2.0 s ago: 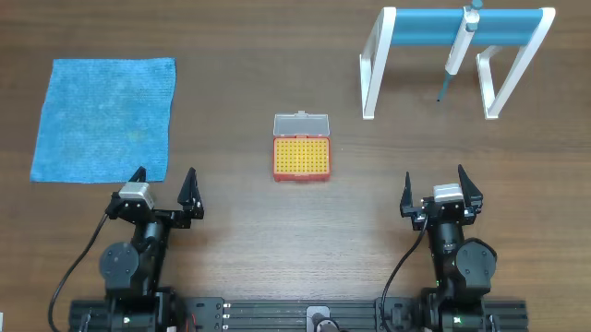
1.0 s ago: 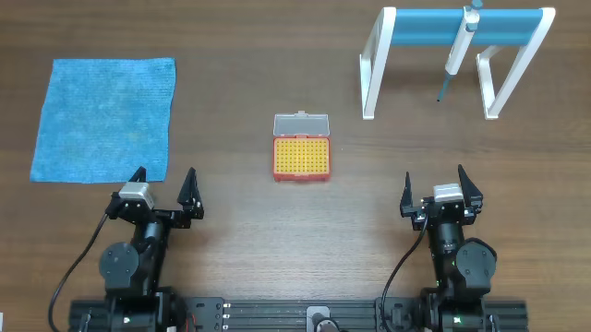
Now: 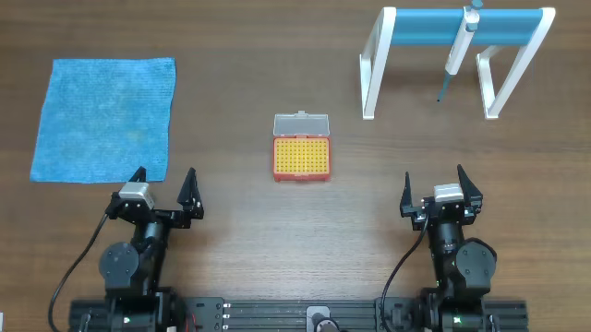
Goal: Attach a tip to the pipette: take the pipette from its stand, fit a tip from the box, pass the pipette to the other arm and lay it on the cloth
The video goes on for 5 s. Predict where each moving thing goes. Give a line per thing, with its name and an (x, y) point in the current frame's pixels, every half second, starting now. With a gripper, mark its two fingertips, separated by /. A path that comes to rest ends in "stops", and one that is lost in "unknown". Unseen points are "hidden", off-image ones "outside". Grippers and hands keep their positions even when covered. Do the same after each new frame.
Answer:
white and blue pipette: (461, 46) (461, 46) (461, 46) (461, 46) (461, 46) (461, 46) (461, 46) (458, 45) (454, 43) (424, 49) (314, 96)
robot's right gripper: (409, 173)/(456, 166) (410, 170)/(455, 168) (419, 153)/(463, 155) (418, 90)/(464, 90) (437, 67)/(482, 69) (441, 56)/(485, 57) (438, 47)/(480, 47) (449, 47)/(454, 46) (452, 34)/(458, 33) (402, 38)/(407, 35) (286, 112)/(289, 107)

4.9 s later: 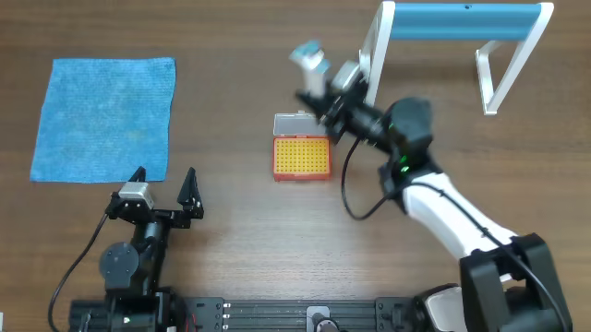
white and blue pipette: (316, 85) (309, 128) (311, 118) (306, 114) (304, 116) (302, 119) stops
robot's right gripper: (295, 93)/(299, 88) (294, 131)/(297, 125) (298, 112)/(301, 108) (290, 116)/(293, 112) (288, 122)/(291, 118) stops

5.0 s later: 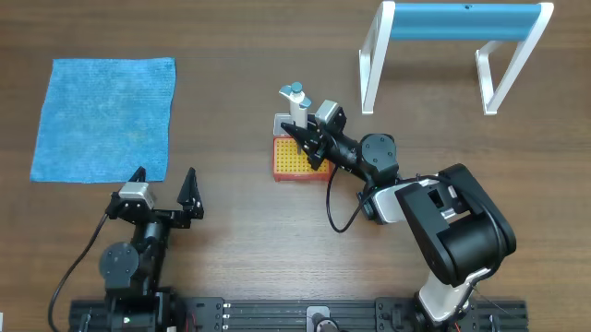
white and blue pipette: (299, 118) (299, 123) (306, 124) (312, 126) (317, 122) (320, 112) (324, 102) (316, 112) (294, 145) (276, 153) (254, 136)
yellow pipette tip: (299, 156) (299, 156) (302, 153) (304, 151) (303, 150) (296, 153) (290, 156) (287, 180) (287, 225) (282, 237) (272, 219)
robot's left gripper: (146, 164)/(192, 166) (146, 164)/(192, 166) (146, 164)/(192, 166) (146, 164)/(192, 166) (146, 164)/(192, 166) (146, 164)/(192, 166) (179, 167)/(202, 168) (207, 164)/(215, 174) (254, 118)/(255, 136) (312, 139)/(312, 142) (309, 129)/(308, 132)
robot's right gripper: (287, 122)/(290, 118) (287, 124)/(290, 120) (288, 122)/(291, 118) (290, 114)/(293, 108) (290, 127)/(293, 120) (286, 128)/(288, 123) (298, 105)/(302, 101) (294, 113)/(296, 109) (272, 166)/(271, 163) (266, 172)/(266, 170) (266, 177)/(265, 163)

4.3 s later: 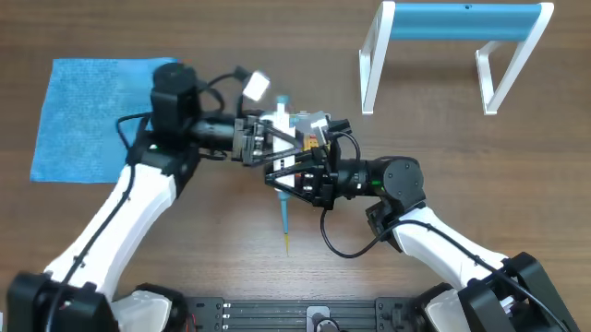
white and blue pipette: (284, 160) (263, 143) (241, 126) (190, 117) (120, 112) (83, 111) (93, 116) (103, 121) (102, 125) (100, 132) (100, 132)
yellow pipette tip: (286, 243) (276, 226) (265, 209) hidden hidden hidden hidden hidden hidden hidden hidden
robot's left gripper: (306, 131)/(305, 142) (313, 134)/(313, 138) (284, 108)/(284, 110) (211, 121)/(216, 117) (57, 87)/(67, 84) (93, 106)/(102, 106) (103, 117)/(110, 117) (102, 113)/(118, 113) (96, 113)/(122, 113) (48, 80)/(93, 75) (131, 141)/(194, 140)
robot's right gripper: (265, 177)/(265, 173) (267, 168)/(267, 166) (268, 190)/(265, 165) (299, 153)/(300, 134) (299, 143)/(304, 128) (300, 128)/(311, 117) (292, 132)/(308, 124) (294, 126)/(312, 119) (294, 126)/(312, 119) (306, 114)/(326, 95) (415, 123)/(446, 85)

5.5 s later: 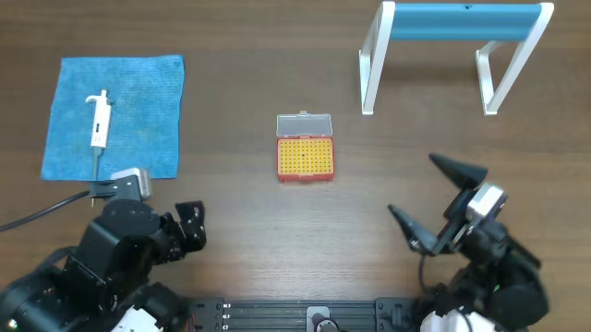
robot's left gripper: (155, 212)/(206, 200) (134, 209)/(187, 192) (134, 209)/(187, 192) (134, 209)/(187, 192) (134, 209)/(186, 192) (134, 209)/(186, 192) (134, 209)/(186, 192) (130, 208)/(181, 187) (102, 155)/(158, 155) (137, 164)/(183, 162) (139, 166)/(185, 163)
robot's right gripper: (392, 203)/(428, 155) (382, 219)/(417, 177) (383, 218)/(416, 177) (371, 213)/(409, 172) (401, 176)/(452, 169) stops

